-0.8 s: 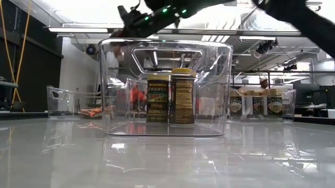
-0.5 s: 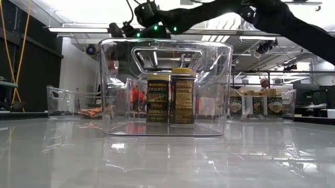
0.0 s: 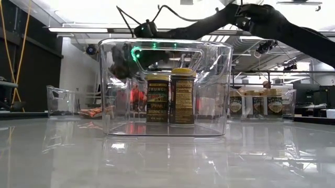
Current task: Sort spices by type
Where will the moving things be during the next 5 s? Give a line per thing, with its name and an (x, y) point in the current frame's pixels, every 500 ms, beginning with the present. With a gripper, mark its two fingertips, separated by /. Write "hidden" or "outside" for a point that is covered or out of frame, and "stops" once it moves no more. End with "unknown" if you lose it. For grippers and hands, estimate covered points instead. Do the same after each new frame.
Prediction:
brown and orange spice packet: (113, 84) (107, 92) (99, 99) (92, 106) stops
robot's left gripper: outside outside outside outside outside outside outside (110, 11)/(110, 11) (99, 18)/(99, 18) (94, 18)/(94, 18) (94, 18)/(94, 18)
robot's right gripper: (110, 76)/(110, 76) (106, 86)/(106, 86) (104, 86)/(105, 87) (103, 87)/(108, 90) (105, 74)/(112, 79) (129, 48)/(130, 49) (188, 34)/(188, 34) (240, 14)/(240, 14) (237, 10)/(237, 10) (249, 20)/(249, 20) (261, 18)/(261, 18)

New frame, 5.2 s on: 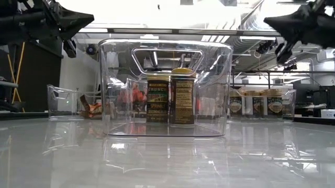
robot's left gripper: (94, 18)/(94, 18) (94, 18)/(94, 18) (83, 13)/(83, 13) (80, 10)/(80, 10) (78, 39)/(78, 39) stops
robot's right gripper: (263, 20)/(263, 20) (261, 59)/(261, 59) (262, 46)/(262, 46) (262, 52)/(262, 52) stops

